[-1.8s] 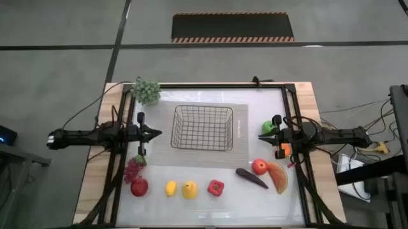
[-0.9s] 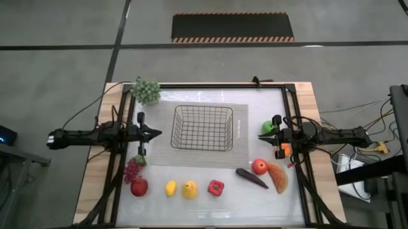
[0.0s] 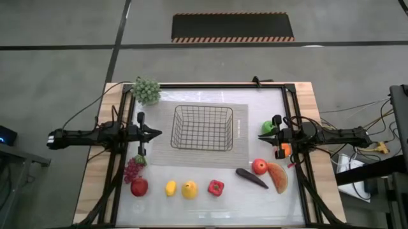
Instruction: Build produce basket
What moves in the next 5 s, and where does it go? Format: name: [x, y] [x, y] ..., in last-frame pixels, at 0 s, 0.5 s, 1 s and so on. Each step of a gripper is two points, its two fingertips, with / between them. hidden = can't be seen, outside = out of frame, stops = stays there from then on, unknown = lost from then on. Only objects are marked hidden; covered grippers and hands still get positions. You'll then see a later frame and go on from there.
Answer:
robot's left gripper: [163, 134]/[163, 134] [162, 132]/[162, 132] [151, 125]/[151, 125] [148, 122]/[148, 122] [139, 110]/[139, 110] stops
robot's right gripper: [256, 140]/[256, 139] [256, 133]/[256, 133] [262, 124]/[262, 124] [251, 127]/[251, 127] [250, 140]/[250, 140] [257, 145]/[257, 144] [255, 159]/[255, 159] [254, 162]/[254, 162] [257, 165]/[258, 158] [260, 173]/[263, 158] [258, 175]/[260, 162]

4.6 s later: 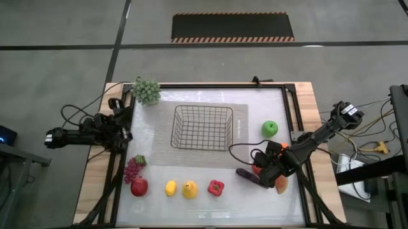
red apple: [259, 167] [259, 166] [259, 166] [248, 156] [228, 140] [209, 131] [204, 126] [205, 127] [201, 127] stops
robot's right gripper: [261, 173]/[264, 159] [258, 175]/[260, 162] [258, 173]/[260, 164] [254, 161]/[258, 151] [228, 144]/[233, 133] [207, 134]/[211, 124] [203, 131]/[207, 122] [201, 130]/[206, 122] [197, 130]/[202, 122] [198, 131]/[203, 120] [199, 129]/[204, 116]

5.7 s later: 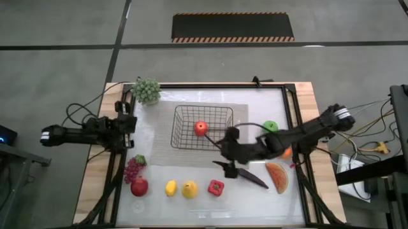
red bell pepper: [216, 188] [216, 188] [216, 188] [216, 188] [216, 188] [216, 188] [216, 187] [215, 186] [213, 186] [206, 166] [205, 131]
robot's left gripper: [142, 120]/[142, 120] [155, 123]/[155, 123] [168, 124]/[168, 124] [175, 125]/[175, 125] [174, 124]/[174, 124] [174, 124]/[174, 124] [174, 125]/[174, 125] [174, 125]/[174, 125] [175, 127]/[175, 127] [171, 124]/[171, 124] [168, 123]/[168, 123]
robot's right gripper: [213, 161]/[214, 144] [224, 161]/[223, 145] [232, 161]/[230, 146] [234, 185]/[232, 169] [226, 197]/[226, 181] [217, 198]/[219, 181] [216, 195]/[218, 179] [216, 193]/[218, 182] [216, 193]/[216, 182] [206, 171]/[207, 159] [205, 131]/[210, 122]

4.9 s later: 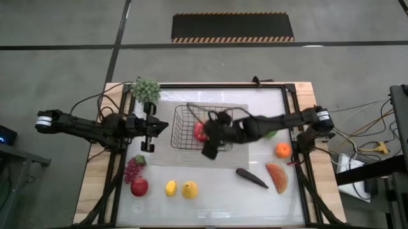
red bell pepper: [203, 133] [215, 125] [216, 126] stops
robot's left gripper: [168, 124]/[168, 124] [167, 123]/[167, 123] [167, 123]/[167, 123] [167, 123]/[167, 123] [166, 123]/[166, 123] [167, 123]/[167, 123] [167, 123]/[167, 123] [168, 124]/[168, 124] [182, 134]/[182, 134] [196, 154]/[196, 154] [196, 168]/[196, 169]
robot's right gripper: [202, 137]/[207, 128] [213, 126]/[218, 118] [213, 128]/[219, 121] [213, 131]/[219, 122] [213, 131]/[220, 122] [213, 125]/[216, 120] [212, 119]/[212, 119] [214, 135]/[214, 135] [229, 156]/[229, 156] [237, 150]/[237, 150] [240, 143]/[240, 143]

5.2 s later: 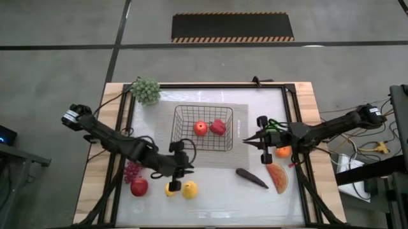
yellow pear: [189, 190] [189, 190] [189, 190] [190, 190] [192, 188] [200, 178] [203, 138] [190, 121] stops
robot's left gripper: [193, 170]/[193, 173] [190, 178]/[189, 188] [190, 182]/[189, 191] [190, 184]/[189, 193] [190, 187]/[189, 191] [198, 173]/[197, 178] [200, 127]/[200, 131] [188, 117]/[190, 120] stops

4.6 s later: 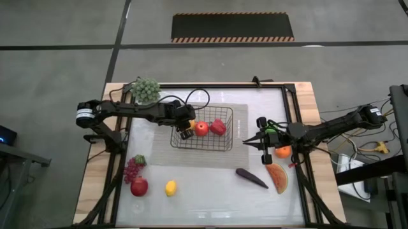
robot's left gripper: [187, 118]/[189, 122] [186, 117]/[189, 124] [185, 114]/[189, 123] [197, 133]/[198, 144] [199, 140]/[198, 151] [202, 137]/[201, 148] [201, 126]/[201, 137] [195, 122]/[197, 133] stops
robot's right gripper: [242, 143]/[242, 143] [242, 143]/[242, 143] [242, 143]/[242, 143] [242, 144]/[242, 144] [242, 145]/[242, 145] [239, 129]/[239, 129] [266, 117]/[266, 117] [275, 130]/[276, 130] [267, 129]/[280, 123] stops

